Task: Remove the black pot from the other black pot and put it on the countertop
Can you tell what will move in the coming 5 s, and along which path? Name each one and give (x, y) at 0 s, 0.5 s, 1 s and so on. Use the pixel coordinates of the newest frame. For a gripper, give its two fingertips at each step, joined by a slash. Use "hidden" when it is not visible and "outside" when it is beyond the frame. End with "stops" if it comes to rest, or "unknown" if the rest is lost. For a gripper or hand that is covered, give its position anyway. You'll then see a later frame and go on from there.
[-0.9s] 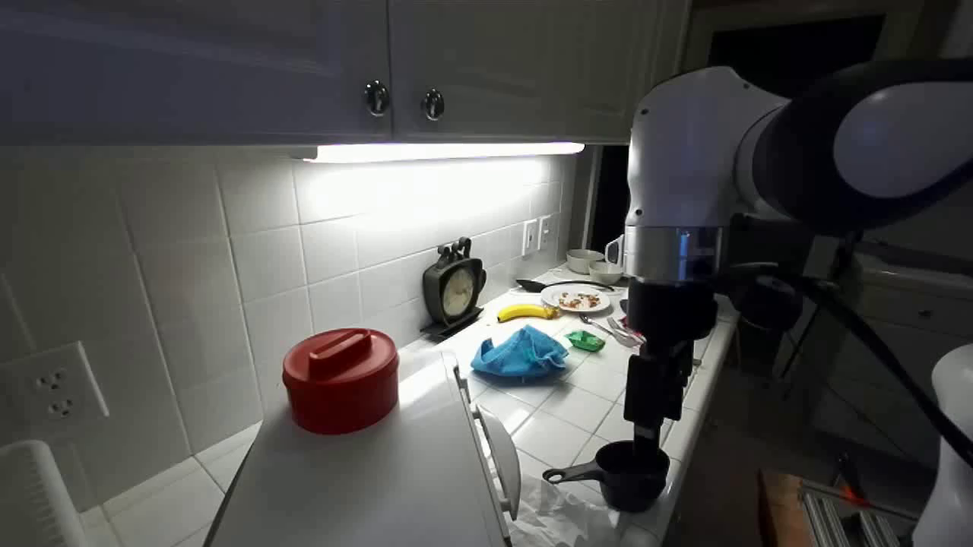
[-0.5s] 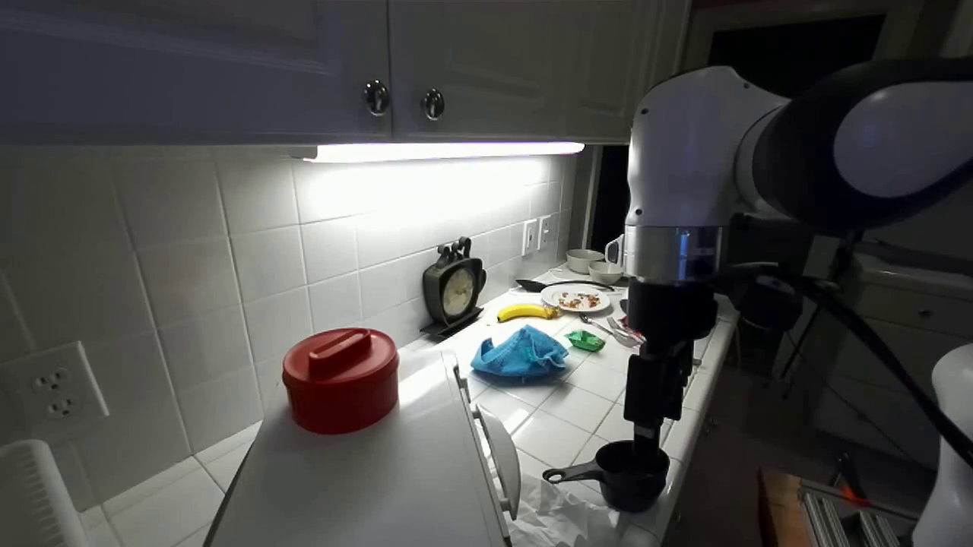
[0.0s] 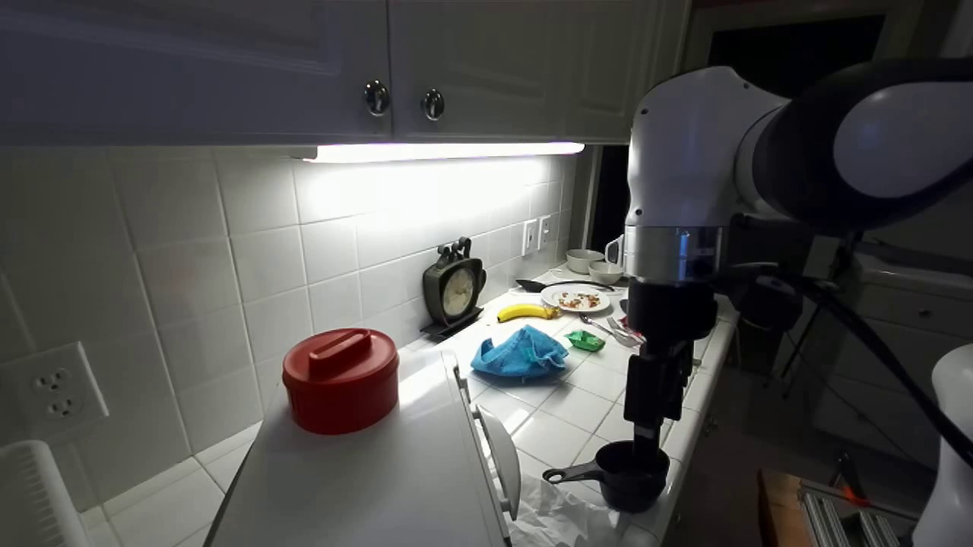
black pot with handle: (622, 476) (622, 476) (622, 476) (622, 476) (622, 476) (623, 476) (626, 445) (628, 412) (631, 378) (628, 390) (626, 401)
gripper: (669, 415)/(646, 452) (657, 386)/(634, 421) (632, 408)/(613, 441) (622, 425)/(609, 458) (641, 453)/(635, 493) (646, 482)/(644, 505) (638, 473)/(638, 474) (629, 425)/(629, 425) (631, 385)/(630, 386) (622, 378)/(621, 378) (620, 406)/(619, 407)

